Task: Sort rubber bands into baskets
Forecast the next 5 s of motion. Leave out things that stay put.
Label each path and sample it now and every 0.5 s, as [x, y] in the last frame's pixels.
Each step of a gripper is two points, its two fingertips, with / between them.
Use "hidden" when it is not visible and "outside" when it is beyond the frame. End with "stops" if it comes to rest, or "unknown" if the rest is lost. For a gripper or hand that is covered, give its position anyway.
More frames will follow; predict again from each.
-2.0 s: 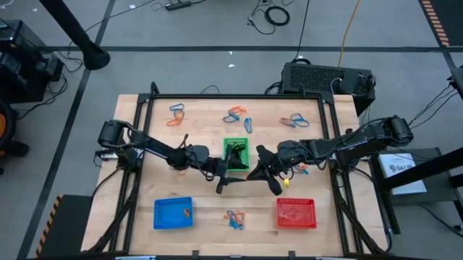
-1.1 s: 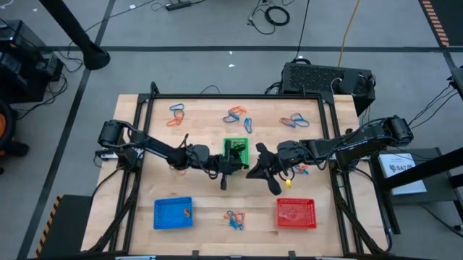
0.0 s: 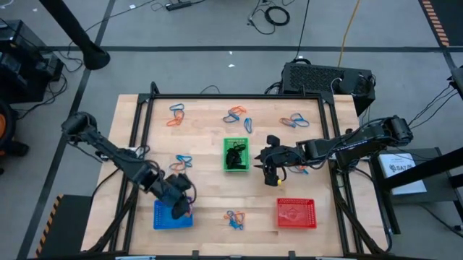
orange rubber band: [187, 207] [183, 209] hidden [179, 214] stops
robot's left gripper: [189, 204]/[189, 204] [181, 208]/[182, 211] [176, 212]/[177, 216] [179, 194]/[181, 197] [180, 147]/[181, 151] [170, 121]/[173, 124] [172, 120]/[175, 123] [174, 120]/[176, 123] [172, 116]/[175, 119] [174, 119]/[177, 122] [177, 120]/[177, 120]

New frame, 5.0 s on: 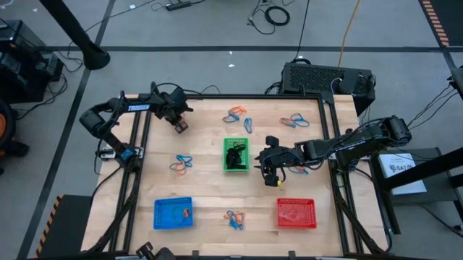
robot's left gripper: [177, 120]/[177, 120] [180, 127]/[180, 127] [178, 120]/[181, 125] [179, 124]/[181, 127] [180, 128]/[180, 128] [210, 164]/[210, 164] [193, 207]/[193, 207] [180, 211]/[180, 212] [177, 210]/[177, 213] [177, 206]/[177, 210] [200, 196]/[199, 200]
robot's right gripper: [255, 166]/[255, 160] [255, 166]/[255, 160] [255, 167]/[255, 161] [254, 169]/[254, 162] [254, 168]/[254, 161] [254, 169]/[254, 163] [252, 174]/[252, 168] [256, 175]/[256, 169] [274, 172]/[276, 166] [282, 170]/[285, 164] [292, 159]/[295, 154]

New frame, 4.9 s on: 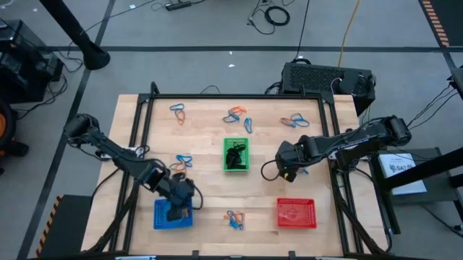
orange rubber band: hidden hidden hidden hidden hidden hidden [255, 178] [255, 179] [255, 182] [236, 181] hidden
robot's left gripper: [191, 202]/[191, 206] [215, 180]/[214, 184] [221, 180]/[219, 184] [220, 180]/[218, 183] [220, 179]/[219, 183] [234, 177]/[233, 180] [250, 176]/[250, 179] [255, 181]/[255, 185] [254, 182]/[254, 183] [236, 181]/[236, 181] [184, 210]/[184, 210]
robot's right gripper: [290, 162]/[293, 157] [298, 160]/[302, 156] [296, 157]/[300, 154] [298, 156]/[303, 153] [291, 153]/[291, 153] [260, 161]/[260, 161] [255, 177]/[255, 177] [256, 178]/[256, 178] [256, 179]/[256, 179] [254, 175]/[255, 170] [247, 168]/[247, 162]

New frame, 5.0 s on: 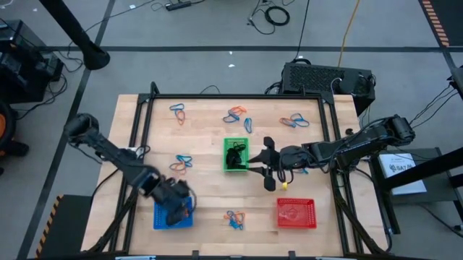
robot's left gripper: [184, 210]/[184, 210] [178, 215]/[178, 216] [175, 215]/[176, 218] [208, 214]/[208, 218] [237, 212]/[235, 218] [249, 205]/[248, 214] [246, 207]/[244, 216] [245, 204]/[244, 212] [243, 207]/[242, 212] [246, 211]/[246, 211] [230, 209]/[230, 209]
robot's right gripper: [247, 168]/[247, 162] [245, 173]/[244, 167] [244, 176]/[244, 170] [244, 180]/[244, 174] stops

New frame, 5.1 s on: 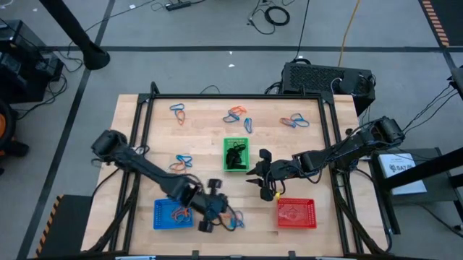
robot's left gripper: [223, 210]/[223, 210] [179, 202]/[179, 202] [177, 203]/[177, 204] [177, 203]/[177, 204] [179, 198]/[180, 203] [191, 152]/[192, 156] [181, 121]/[183, 124] [181, 114]/[185, 116] [178, 125]/[181, 127] stops

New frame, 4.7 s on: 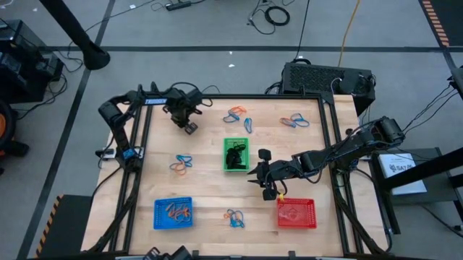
robot's left gripper: [180, 126]/[180, 127] [178, 126]/[178, 126] [178, 169]/[178, 169] [172, 217]/[172, 217] [171, 217]/[172, 219] [181, 203]/[182, 207] [185, 162]/[188, 165] [181, 160]/[183, 162] [187, 164]/[190, 166] stops

